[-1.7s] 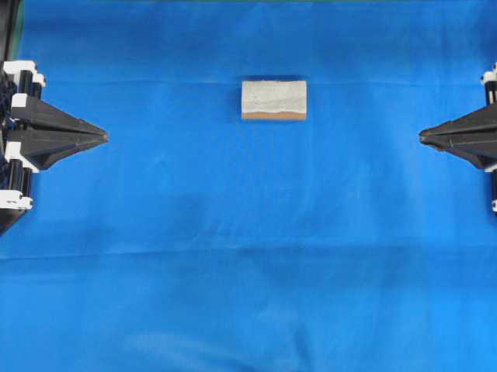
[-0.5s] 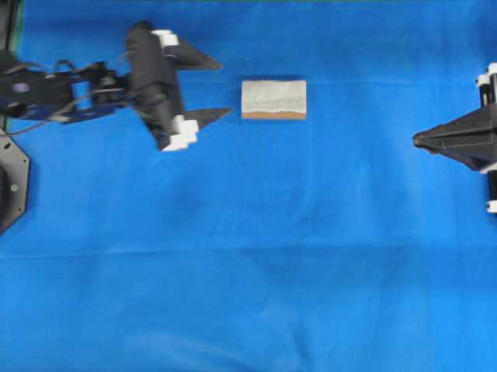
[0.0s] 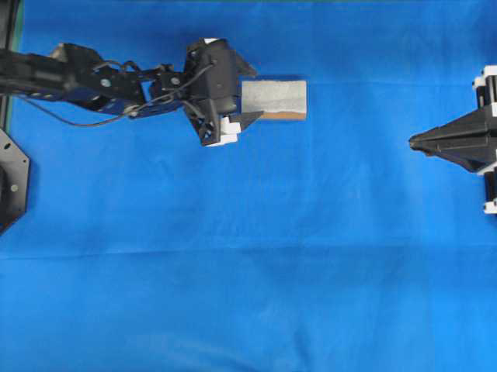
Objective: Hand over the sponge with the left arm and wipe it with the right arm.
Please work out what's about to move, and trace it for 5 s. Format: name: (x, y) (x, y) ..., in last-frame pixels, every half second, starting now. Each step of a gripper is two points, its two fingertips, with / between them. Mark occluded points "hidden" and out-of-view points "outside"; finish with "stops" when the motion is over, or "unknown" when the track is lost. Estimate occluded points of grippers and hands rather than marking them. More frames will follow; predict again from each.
grey and orange sponge: (274, 100) (274, 99) (275, 99) (262, 103) (260, 166) (259, 191) (259, 191) (258, 191) (258, 191) (256, 190) (262, 189)
robot's left gripper: (258, 69)/(265, 120) (259, 65)/(266, 113) (258, 81)/(261, 104) (251, 89)/(256, 112) (250, 164)/(251, 190) (250, 176)/(250, 202) (249, 176)/(250, 202) (250, 177)/(250, 200) (249, 178)/(250, 200) (252, 179)/(252, 196) (255, 166)/(254, 209)
robot's right gripper: (418, 153)/(416, 135) (413, 155)/(412, 137) (412, 154)/(411, 136) (411, 152)/(410, 134) (404, 147)/(404, 130) (388, 157)/(387, 140) (319, 206)/(314, 146) (277, 217)/(276, 159) (269, 218)/(269, 163) (273, 199)/(272, 178) (276, 198)/(276, 176)

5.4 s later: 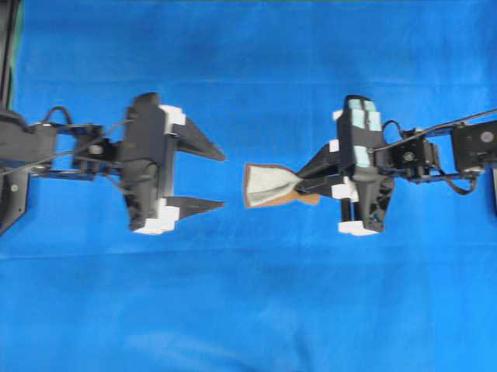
grey and orange sponge: (279, 186) (286, 186) (276, 177) (271, 184) (278, 117) (275, 146) (271, 178) (276, 133) (274, 140) (269, 175) (269, 196)
robot's left gripper: (226, 153)/(224, 211) (188, 147)/(184, 207) stops
robot's right gripper: (296, 196)/(296, 173) (308, 194)/(307, 172) (289, 186)/(290, 167) (283, 190)/(285, 171) (291, 124)/(295, 107) (285, 164)/(288, 146) (286, 221)/(286, 202) (292, 139)/(295, 121) (292, 139)/(296, 121) (288, 237)/(287, 217) (287, 195)/(288, 176)

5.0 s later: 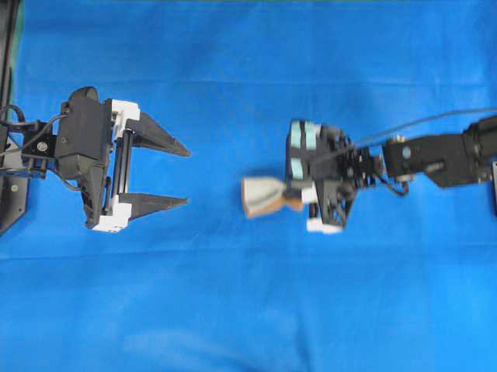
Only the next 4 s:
grey and orange sponge: (269, 196) (272, 157) (272, 155) (274, 154) stops
robot's left gripper: (189, 148)/(185, 207) (189, 147)/(185, 207) (189, 148)/(185, 207) (189, 148)/(185, 207) (189, 148)/(185, 207) (188, 144)/(183, 204) (147, 125)/(142, 188) (94, 127)/(87, 189) (82, 135)/(75, 194)
robot's right gripper: (287, 193)/(288, 174) (289, 155)/(292, 137) (287, 161)/(289, 142) (285, 178)/(289, 131) (296, 168)/(301, 113) (303, 172)/(307, 115) (369, 159)/(374, 96) (432, 165)/(436, 103) (437, 181)/(436, 125)

